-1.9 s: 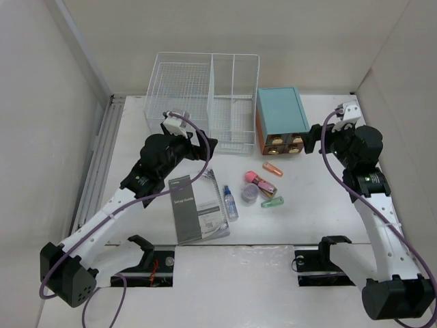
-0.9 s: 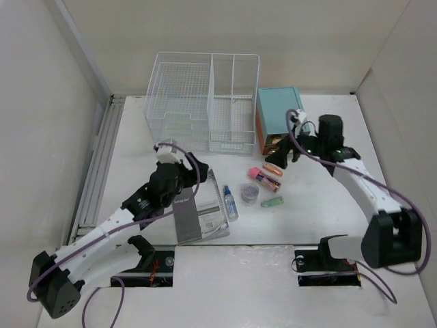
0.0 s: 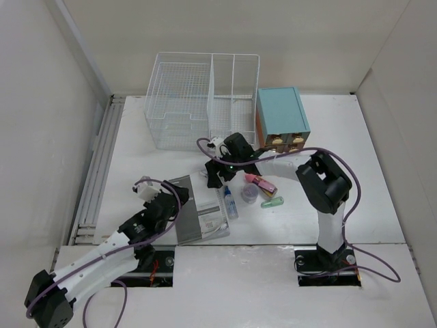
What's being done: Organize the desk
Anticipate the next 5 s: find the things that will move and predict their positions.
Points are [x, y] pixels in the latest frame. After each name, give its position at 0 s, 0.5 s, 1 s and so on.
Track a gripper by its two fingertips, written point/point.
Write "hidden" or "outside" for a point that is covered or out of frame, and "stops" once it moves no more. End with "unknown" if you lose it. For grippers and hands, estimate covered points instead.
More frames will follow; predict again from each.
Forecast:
grey setup guide booklet: [199, 208] [200, 207] [210, 192] [211, 196] [213, 194] [211, 166] [234, 124] [247, 101] [249, 95] [249, 94] [245, 99]
robot's left gripper: [174, 201]/[186, 189] [177, 205]/[188, 193] [174, 201]/[189, 189] [186, 189]/[200, 183] [200, 187]/[202, 186] [199, 159]/[201, 159] [232, 100]/[236, 100] [241, 88]/[245, 89] [246, 85]/[249, 85] [243, 82]/[246, 82] [239, 94]/[244, 94]
robot's right gripper: [208, 186]/[218, 176] [203, 183]/[204, 182] [213, 160]/[214, 159] [212, 170]/[212, 169] [214, 172]/[213, 166] [239, 126]/[249, 108] [302, 104]/[316, 97] [313, 107]/[326, 103] [310, 109]/[323, 104] [306, 112]/[319, 107] [304, 113]/[317, 108]

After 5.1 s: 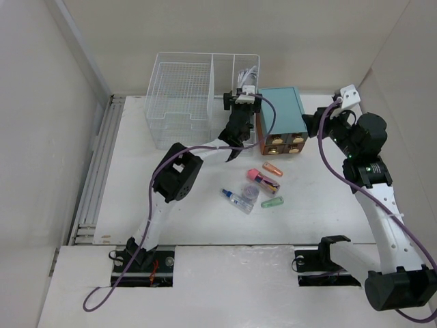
clear drawer with gold knob: [276, 139] [276, 139] [276, 139] [276, 139] [276, 139] [276, 139] [279, 148] stops
robot's left gripper: [231, 91]/[252, 92] [235, 83]/[246, 83] [211, 158]/[227, 157] [211, 175]/[227, 175] [210, 181]/[227, 181] [212, 183]/[228, 183] [230, 190]/[248, 196] [243, 188]/[261, 199] [246, 183]/[263, 193] [248, 185]/[261, 192] [246, 182]/[259, 189]
robot's right gripper: [303, 113]/[317, 108] [313, 113]/[313, 113] [276, 152]/[284, 153] [267, 149]/[276, 152] [269, 141]/[276, 145] [270, 142]/[277, 144] [274, 160]/[280, 161] [271, 167]/[282, 168] [279, 161]/[289, 160] [295, 151]/[304, 152] [300, 150]/[308, 152]

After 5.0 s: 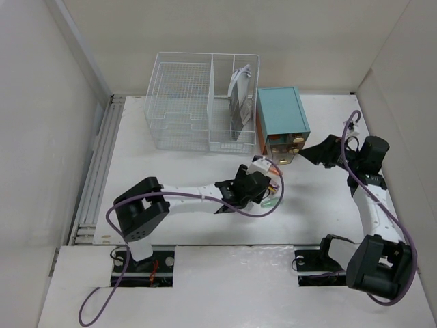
clear drawer with gold knob: [279, 150] [279, 150] [279, 150] [279, 150] [279, 150] [279, 150] [279, 150] [279, 149] [278, 144] [276, 140] [276, 139]
clear drawer with gold knob: [297, 138] [297, 138] [297, 138] [297, 138] [297, 138] [297, 138] [297, 138] [297, 138] [297, 139] [300, 145] [301, 147]
robot's left gripper: [246, 182]/[259, 189] [255, 142]/[271, 147] [274, 121]/[289, 126] [277, 130]/[291, 136] [274, 135]/[289, 142] [272, 134]/[288, 142] [278, 164]/[284, 168] [277, 174]/[284, 178] [275, 158]/[283, 162] [272, 150]/[279, 153] [270, 145]/[278, 147]
robot's right gripper: [300, 150]/[308, 152] [301, 150]/[310, 151] [302, 150]/[310, 151] [305, 149]/[313, 150] [307, 149]/[316, 150] [309, 148]/[318, 150] [298, 144]/[306, 149] [290, 138]/[298, 144] [290, 139]/[295, 143] [295, 154]/[301, 157] [291, 160]/[302, 165]

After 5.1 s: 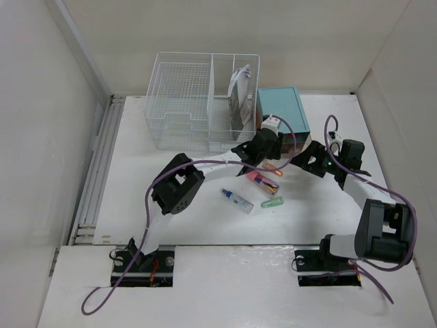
pink-capped tube of pens: [263, 182] [263, 182] [263, 182] [263, 182] [263, 182] [260, 181] [296, 133] [304, 131] [302, 137] [300, 138] [297, 140]
robot's left gripper: [270, 145]/[280, 148] [264, 157]/[277, 162] [227, 194]/[236, 195] [220, 200]/[234, 199] [217, 204]/[231, 203] [216, 206]/[229, 205] [216, 207]/[231, 206] [218, 208]/[232, 208] [220, 207]/[235, 208] stops
robot's right gripper: [290, 160]/[302, 166] [294, 164]/[299, 165] [261, 165]/[270, 157] [251, 182]/[260, 168] [255, 184]/[260, 174] [252, 183]/[256, 174] [286, 124]/[295, 117] [295, 125]/[304, 121] [297, 136]/[306, 131] [296, 138]/[304, 132] [295, 146]/[311, 135]

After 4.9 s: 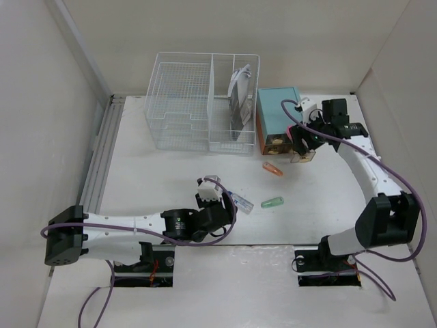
pink-capped tube of pens: [297, 140] [297, 141] [296, 141] [295, 140] [298, 141] [299, 147] [299, 147] [299, 149] stops
clear drawer with gold knob: [301, 149] [300, 149] [300, 149] [299, 149] [299, 152] [301, 159] stops
robot's left gripper: [221, 206]/[236, 207] [221, 206]/[237, 207] [222, 205]/[238, 206] [223, 205]/[238, 206] [224, 205]/[240, 206] [227, 204]/[243, 205] [227, 203]/[243, 205] [229, 204]/[244, 206] [228, 204]/[244, 206] [228, 204]/[244, 206] [232, 201]/[246, 203]
robot's right gripper: [294, 148]/[309, 138] [308, 151]/[311, 146] [303, 159]/[305, 151] [303, 153]/[303, 153] [304, 158]/[304, 158] [305, 165]/[305, 165] [305, 172]/[309, 158] [302, 150]/[302, 150] [297, 140]/[297, 140] [299, 150]/[299, 150] [305, 156]/[305, 156]

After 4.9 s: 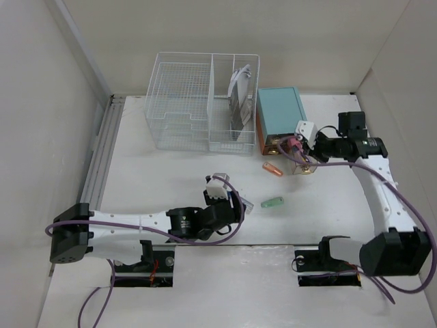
pink-capped tube of pens: [300, 152] [299, 152] [298, 148] [295, 139] hidden hidden hidden hidden hidden hidden hidden
orange highlighter: [272, 169] [272, 169] [272, 169] [272, 169] hidden [274, 168] [275, 167] [275, 167] [277, 173] [278, 184] [278, 186]
clear drawer with gold knob: [302, 160] [302, 160] [300, 156] [296, 139] stops
clear drawer with gold knob: [273, 150] [273, 150] [273, 150] [273, 150] [273, 150] [273, 150] [273, 150] [273, 150] [274, 156] [276, 166] [277, 168]
robot's left gripper: [229, 203]/[245, 205] [248, 170]/[262, 171] [256, 168]/[274, 170] [265, 172]/[282, 174] [269, 169]/[284, 169] [267, 160]/[281, 155] [265, 154]/[274, 149] [269, 152]/[274, 149] [271, 164]/[276, 161] [274, 180]/[279, 177] [261, 179]/[280, 176]
robot's right gripper: [303, 152]/[303, 152] [305, 174]/[305, 174] [303, 169]/[303, 169] [300, 141]/[300, 141] [305, 138]/[305, 138] [300, 148]/[312, 136] [303, 152]/[315, 142] [305, 154]/[317, 144] [306, 153]/[318, 144] [306, 154]/[318, 145] [306, 159]/[317, 148]

